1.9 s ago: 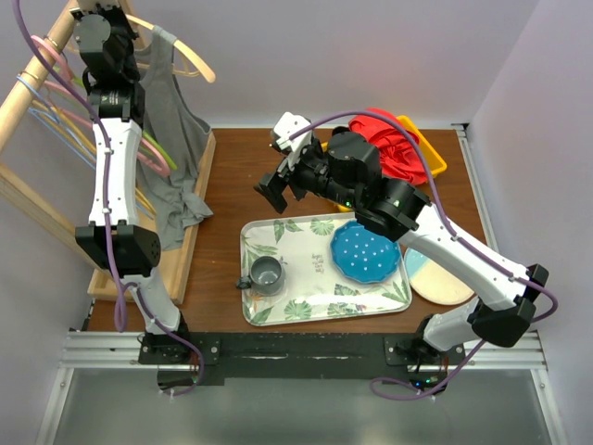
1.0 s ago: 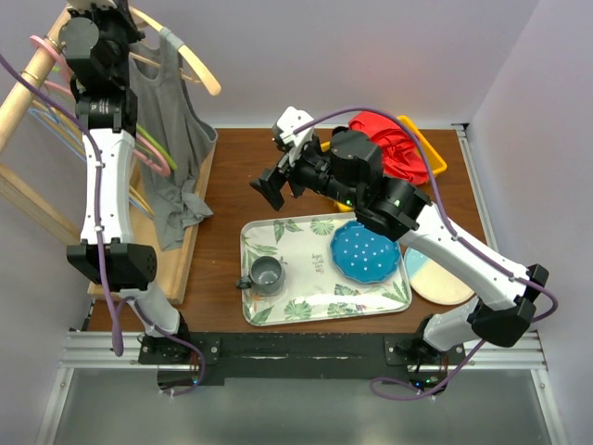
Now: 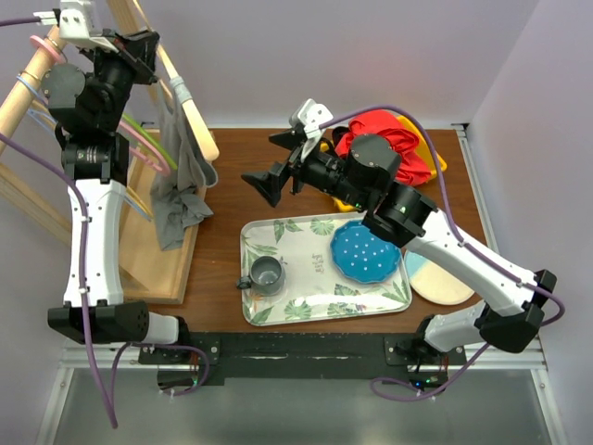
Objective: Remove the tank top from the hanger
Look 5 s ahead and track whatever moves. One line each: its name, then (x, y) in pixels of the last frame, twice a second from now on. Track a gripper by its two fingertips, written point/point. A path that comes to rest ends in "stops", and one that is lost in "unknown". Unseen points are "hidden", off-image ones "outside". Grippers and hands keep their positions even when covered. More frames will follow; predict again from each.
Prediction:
grey tank top: (182, 169) (183, 170) (185, 172) (186, 173) (189, 174) (190, 174) (195, 174) (207, 175) (204, 179) (214, 176) (221, 172)
cream plastic hanger: (171, 72) (178, 86) (184, 99) (190, 113) (187, 106) (182, 98) (185, 106) (192, 127) (194, 144) (195, 151) (214, 154)
robot's left gripper: (153, 32)/(153, 32) (175, 48)/(175, 48) (189, 62)/(189, 62) (190, 64)/(190, 64) (177, 66)/(177, 66) (159, 54)/(159, 54) (176, 62)/(176, 62) (198, 82)/(198, 82) (202, 100)/(203, 100) (203, 102)/(203, 102) (204, 115)/(205, 115)
robot's right gripper: (243, 174)/(268, 138) (231, 160)/(246, 129) (209, 150)/(219, 123) (185, 150)/(191, 134) (194, 136)/(194, 136) (207, 170)/(207, 170) (221, 171)/(221, 171) (232, 153)/(235, 149) (220, 143)/(234, 125) (218, 118)/(219, 116) (247, 89)/(247, 89)

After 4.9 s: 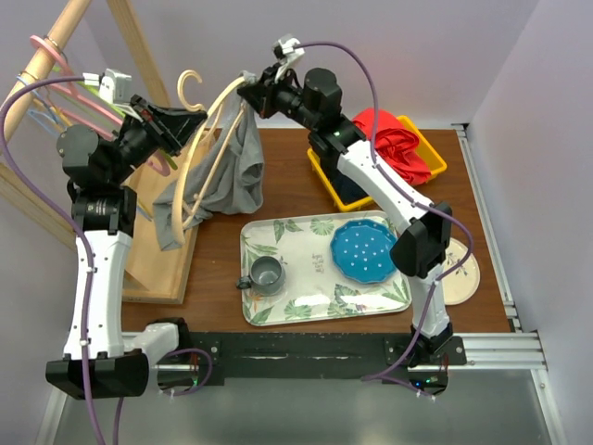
grey tank top: (220, 172) (231, 179) (229, 180) (231, 181) (232, 184) (232, 184) (233, 184) (233, 184) (235, 182) (238, 175) (255, 166)
cream plastic hanger: (206, 150) (275, 179) (284, 214) (289, 221) (291, 223) (292, 223) (291, 224) (291, 224) (288, 225) (283, 230) (277, 226)
robot's left gripper: (204, 113)/(204, 113) (204, 113)/(204, 113) (238, 132)/(247, 135) (272, 175)/(284, 177) (281, 199)/(292, 195) (296, 210)/(307, 206) (299, 207)/(309, 202) (298, 212)/(307, 207) (303, 206)/(303, 205) (304, 208)/(304, 208) (303, 217)/(303, 217)
robot's right gripper: (242, 89)/(242, 89) (272, 110)/(272, 110) (272, 107)/(272, 107) (272, 112)/(273, 112) (278, 134)/(278, 134) (287, 133)/(287, 133) (288, 139)/(288, 139) (292, 139)/(292, 139) (296, 136)/(296, 136) (295, 120)/(295, 120) (296, 97)/(296, 97)

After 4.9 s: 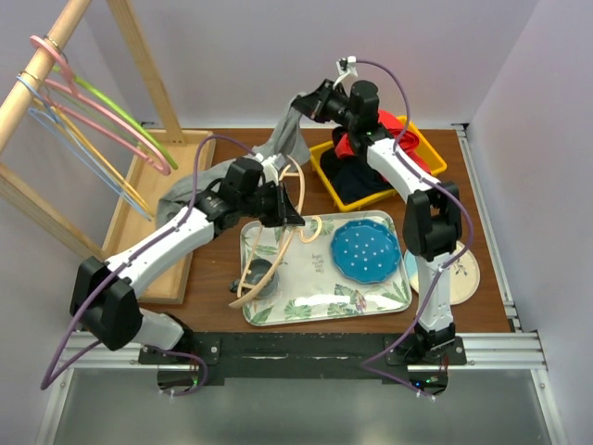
grey tank top: (241, 169) (298, 157) (332, 155) (319, 175) (314, 181) (307, 159) (311, 123) (356, 146) (360, 154) (363, 156) (365, 155)
cream plastic hanger: (279, 234) (273, 203) (263, 180) (244, 170) (237, 166) (233, 163) (229, 161) (227, 159) (234, 154) (248, 141) (242, 119)
robot's left gripper: (302, 223)/(302, 223) (304, 190)/(304, 190) (284, 180)/(285, 180) (262, 166)/(263, 166) (261, 164)/(261, 164) (257, 159)/(257, 159) (253, 157)/(253, 157) (252, 155)/(252, 155) (256, 148)/(257, 148) (269, 127)/(270, 126) (250, 82)/(250, 82)
robot's right gripper: (293, 104)/(293, 104) (332, 34)/(333, 34) (295, 128)/(296, 128) (279, 189)/(298, 174) (278, 197)/(297, 180) (288, 178)/(288, 178) (314, 68)/(314, 68) (368, 126)/(368, 126) (378, 145)/(381, 145) (369, 133)/(395, 138) (328, 129)/(349, 127)

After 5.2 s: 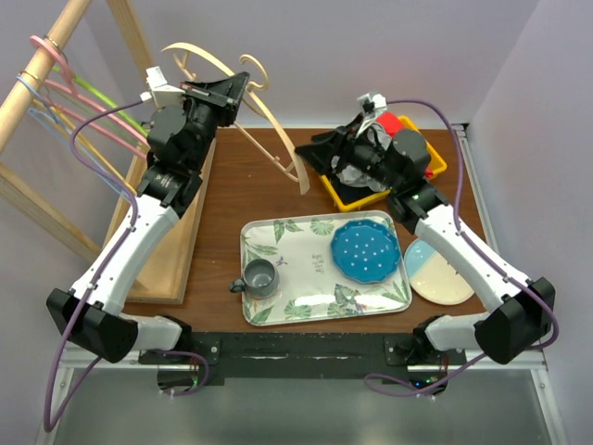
cream plastic hanger: (240, 111) (232, 105) (226, 104) (221, 123) (234, 149) (257, 187) (264, 213) (264, 213) (262, 208) (257, 153) (234, 118)
robot's left gripper: (245, 75)/(245, 75) (232, 67)/(232, 67) (227, 67)/(227, 66) (214, 79)/(214, 68) (209, 86)/(212, 72) (222, 121)/(232, 104) (217, 128)/(232, 115) (190, 126)/(206, 115) (182, 127)/(200, 116) (198, 128)/(218, 123) (233, 137)/(251, 134)
robot's right gripper: (297, 148)/(312, 137) (287, 159)/(296, 150) (288, 165)/(293, 159) (285, 147)/(291, 141) (271, 130)/(276, 124) (271, 123)/(271, 123) (273, 202)/(279, 196) (275, 252)/(280, 243) (279, 245)/(279, 245) (267, 173)/(267, 173) (250, 147)/(250, 147)

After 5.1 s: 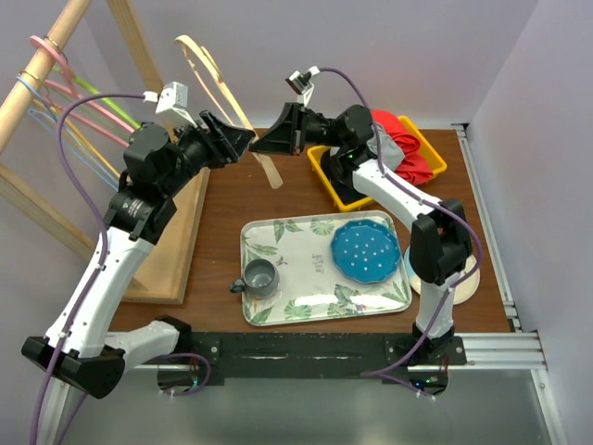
cream plastic hanger: (227, 108) (226, 110) (218, 101) (192, 77) (146, 57) (135, 54) (133, 48) (127, 51) (125, 61) stops
robot's left gripper: (237, 135)/(253, 133) (253, 135)/(261, 132) (255, 129)/(255, 129) (229, 79)/(229, 79) (183, 59)/(183, 58) (164, 47)/(164, 47) (158, 40)/(158, 39) (146, 38)/(145, 38) (155, 56)/(151, 33) (163, 89)/(170, 59) (169, 101)/(196, 77)
robot's right gripper: (250, 148)/(250, 148) (251, 151)/(251, 151) (255, 151)/(250, 151) (281, 155)/(280, 152) (286, 167)/(290, 158) (286, 171)/(291, 161) (287, 173)/(293, 162) (290, 177)/(297, 164) (291, 174)/(299, 161) (291, 173)/(301, 161) (299, 166)/(314, 156)

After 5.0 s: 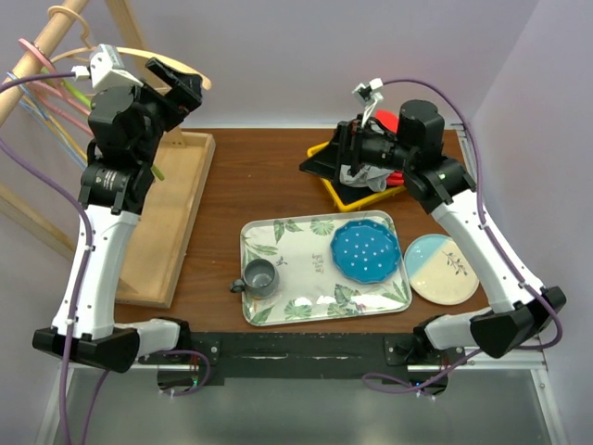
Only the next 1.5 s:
robot's left gripper: (170, 99)/(198, 78) (210, 126)/(242, 131) (242, 168)/(261, 188) (246, 175)/(263, 196)
robot's right gripper: (301, 165)/(317, 155) (320, 158)/(347, 156) (342, 164)/(371, 161) (345, 171)/(374, 168)

